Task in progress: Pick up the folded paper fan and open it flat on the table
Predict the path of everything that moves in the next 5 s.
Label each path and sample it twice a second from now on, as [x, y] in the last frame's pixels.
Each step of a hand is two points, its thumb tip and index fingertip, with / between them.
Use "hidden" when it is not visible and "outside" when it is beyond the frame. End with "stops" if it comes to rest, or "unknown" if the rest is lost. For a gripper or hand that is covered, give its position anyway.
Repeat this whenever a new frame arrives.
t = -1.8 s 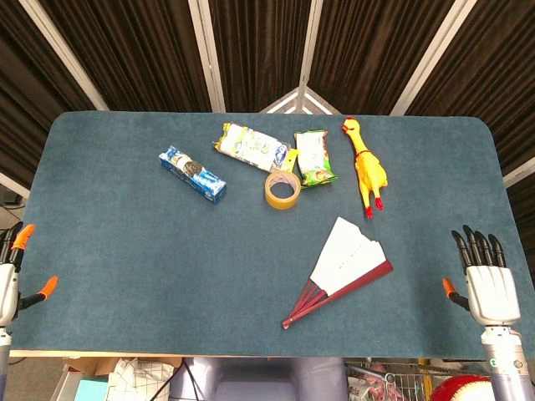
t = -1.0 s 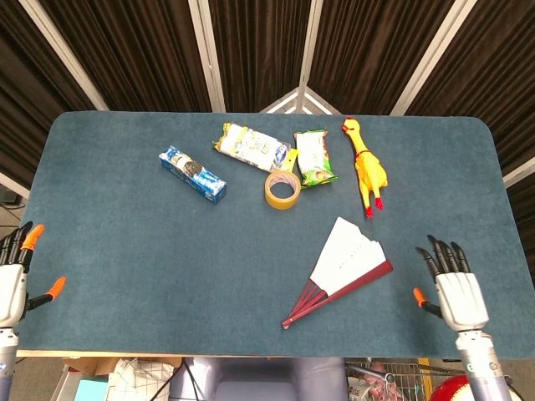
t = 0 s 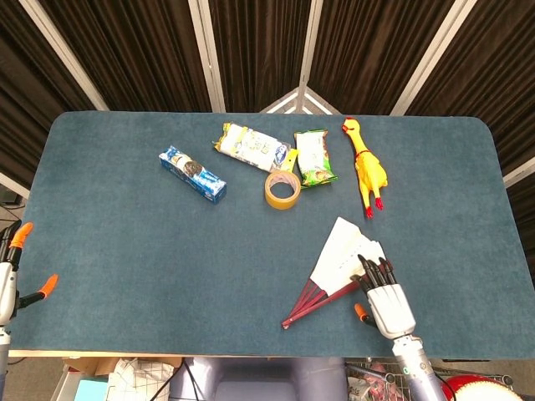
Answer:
white paper fan with red ribs: [342, 267] [342, 267] [342, 267] [344, 265] [345, 263] [346, 264] [347, 263] [351, 253] [346, 231] [320, 206] [278, 195]
left hand: [56, 275]/[32, 223] [55, 275]/[30, 223] [55, 275]/[31, 223] [56, 274]/[33, 223] [59, 276]/[36, 224] [59, 276]/[36, 225] [59, 277]/[37, 226] [62, 277]/[41, 226] [77, 278]/[60, 228] [102, 271]/[90, 220] [130, 250]/[119, 199]
right hand: [356, 304]/[351, 277] [346, 306]/[339, 272] [338, 302]/[332, 277] [337, 295]/[334, 275] [339, 292]/[338, 276] [338, 293]/[339, 281] [338, 292]/[340, 284] [344, 274]/[346, 267] [342, 244]/[343, 237] [317, 212]/[318, 205] [277, 197]/[279, 189]

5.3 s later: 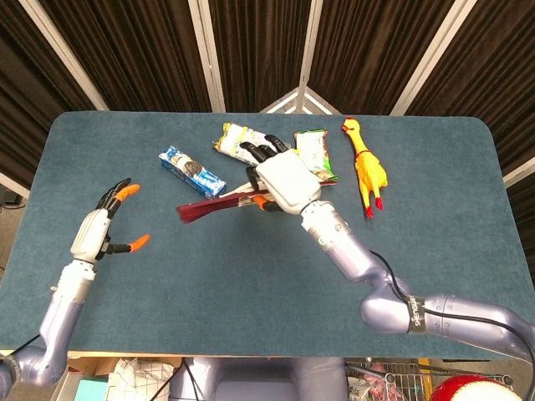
white paper fan with red ribs: [255, 195] [232, 214] [226, 222] [229, 223] [235, 226] [242, 223] [257, 205] [271, 191] [291, 185] [303, 187] [318, 196]
left hand: [149, 236]/[139, 186] [181, 237]/[173, 185] [211, 248]/[210, 205] [222, 244]/[220, 208] [232, 240]/[227, 213] [221, 237]/[219, 220] [204, 229]/[203, 220] [189, 219]/[185, 212] [182, 215]/[178, 208] [186, 213]/[185, 202] [187, 210]/[190, 177]
right hand: [255, 197]/[257, 189] [231, 218]/[232, 211] [224, 226]/[226, 218] [230, 225]/[232, 218] [234, 228]/[236, 221] [246, 221]/[248, 214] [277, 204]/[280, 196] [317, 186]/[320, 178] [356, 179]/[360, 171] [375, 188]/[378, 172] [384, 202]/[376, 166]

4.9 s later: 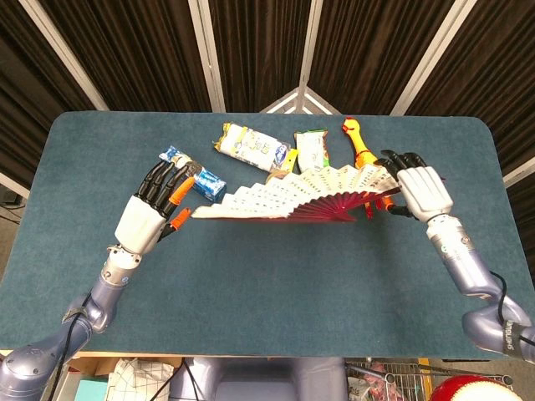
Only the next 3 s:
white paper fan with red ribs: [313, 195] [341, 200] [347, 202] [359, 206] [355, 220] [354, 226] [354, 227]
left hand: [188, 210]/[193, 178] [183, 209]/[177, 173] [163, 218]/[154, 176] [111, 246]/[96, 200] [104, 253]/[89, 206] [100, 253]/[86, 208] [77, 270]/[64, 224]
right hand: [382, 198]/[376, 164] [391, 216]/[374, 173] [396, 223]/[381, 175] [415, 223]/[404, 175] [423, 228]/[409, 193] [421, 242]/[405, 205] [415, 273]/[415, 228]

